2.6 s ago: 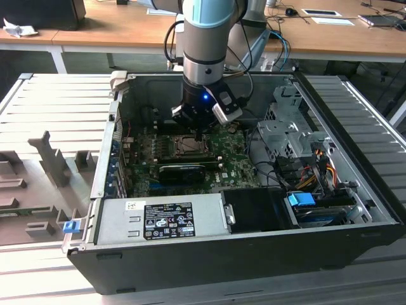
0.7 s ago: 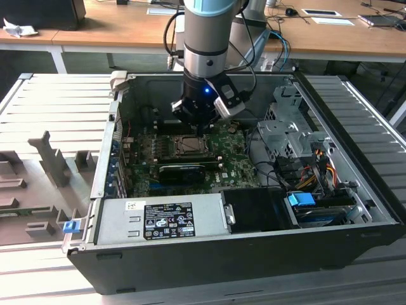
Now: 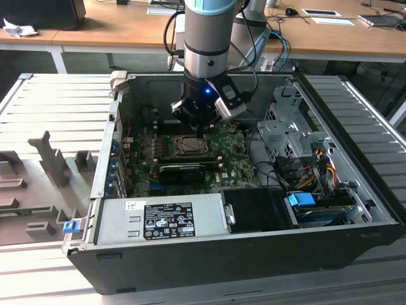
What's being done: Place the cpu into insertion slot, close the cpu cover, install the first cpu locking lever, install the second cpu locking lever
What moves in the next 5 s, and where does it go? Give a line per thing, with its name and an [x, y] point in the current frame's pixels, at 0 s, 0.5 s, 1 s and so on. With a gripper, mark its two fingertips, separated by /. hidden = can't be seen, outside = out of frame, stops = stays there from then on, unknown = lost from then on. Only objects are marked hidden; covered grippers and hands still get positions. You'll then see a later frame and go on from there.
gripper: [202, 142]/[202, 142] [203, 145]/[203, 145] [203, 146]/[203, 146] [203, 144]/[203, 144] [202, 148]/[202, 148] [201, 152]/[201, 152] [201, 153]/[200, 153] [197, 154]/[197, 154] [196, 155]/[196, 155] stops

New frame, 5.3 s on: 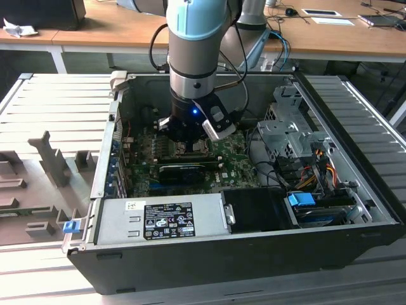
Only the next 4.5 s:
metal cpu locking lever: [183, 144] [181, 145] [179, 145] [178, 146] stops
gripper: [192, 156]/[192, 156] [187, 158]/[187, 158] [184, 158]/[184, 158] [181, 161]/[181, 161] [181, 163]/[181, 163] [176, 163]/[176, 163] [176, 163]/[175, 163] [176, 161]/[175, 161] [175, 161]/[175, 161] [175, 157]/[175, 157]

